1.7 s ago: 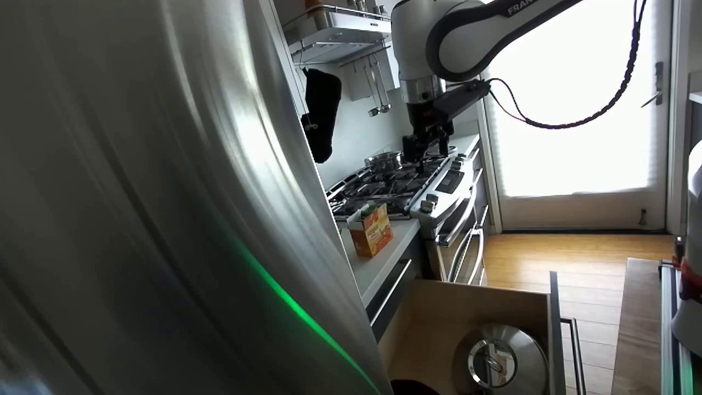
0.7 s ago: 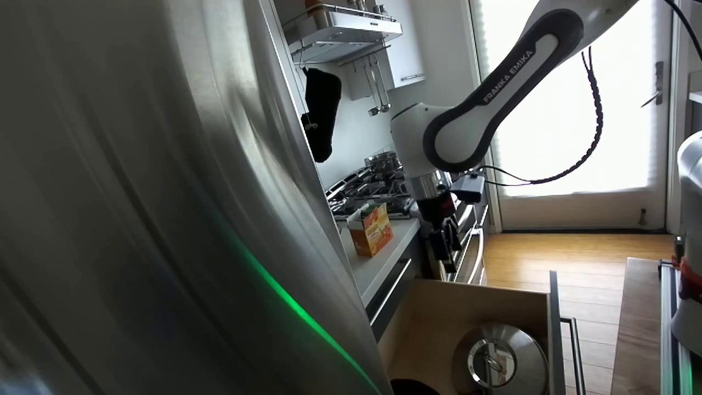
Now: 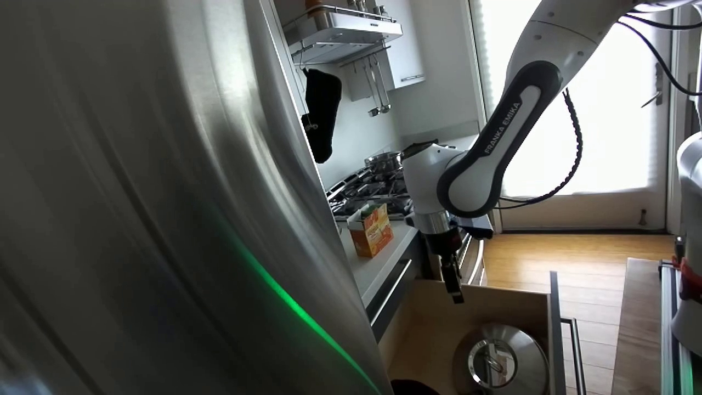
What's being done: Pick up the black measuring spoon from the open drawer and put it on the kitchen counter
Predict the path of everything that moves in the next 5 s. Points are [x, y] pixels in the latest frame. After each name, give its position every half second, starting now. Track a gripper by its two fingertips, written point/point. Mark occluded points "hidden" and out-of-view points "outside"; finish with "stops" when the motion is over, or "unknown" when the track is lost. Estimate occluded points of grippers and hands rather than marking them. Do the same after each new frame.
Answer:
gripper: [457, 279]/[460, 301] [455, 282]/[457, 304] [456, 320]/[457, 346] [443, 346]/[445, 375] [437, 361]/[444, 393] [435, 368]/outside [435, 388]/outside outside outside outside outside

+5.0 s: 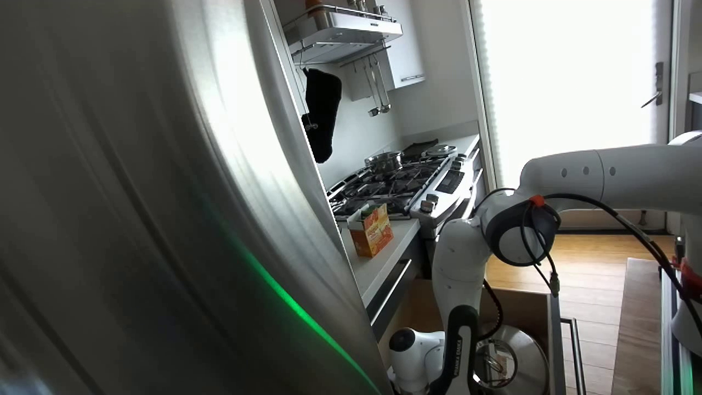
black measuring spoon: hidden hidden hidden hidden hidden [433, 388] [431, 358] [431, 354] [420, 340] [410, 307] [408, 294]
gripper: outside outside outside outside outside [449, 387]/[451, 393] [448, 357]/[448, 363] [450, 356]/[450, 362] [436, 343]/[437, 350] [431, 313]/[430, 319] [426, 295]/[425, 301]

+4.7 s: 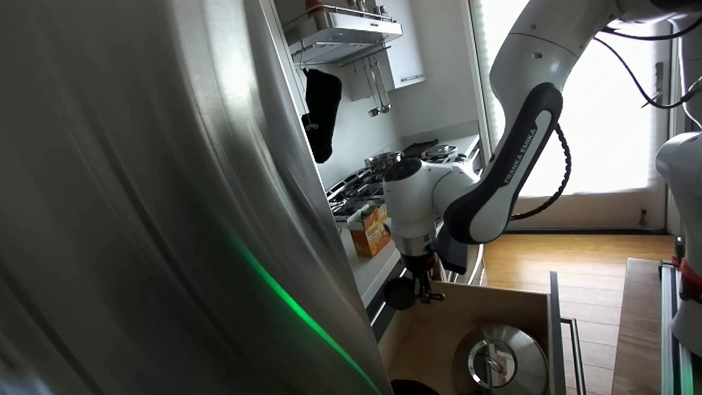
black measuring spoon: [408, 294] [405, 291] [389, 273] [374, 262] [353, 267] [344, 272] [340, 276] [336, 275] stops
gripper: [426, 296]/[425, 302] [427, 296]/[426, 302] [410, 279]/[409, 284] [389, 262]/[387, 266] [372, 267]/[369, 271] [365, 279]/[361, 283] [359, 279]/[356, 282] [355, 277]/[352, 281] [354, 273]/[348, 278] [358, 267]/[342, 281] [368, 261]/[349, 282]

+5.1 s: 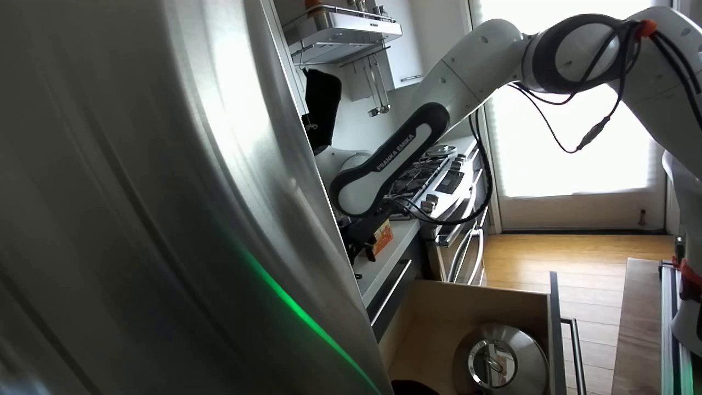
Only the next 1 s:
gripper: [370, 260]/[353, 282] [393, 246]/[376, 271] [411, 234]/[394, 259]

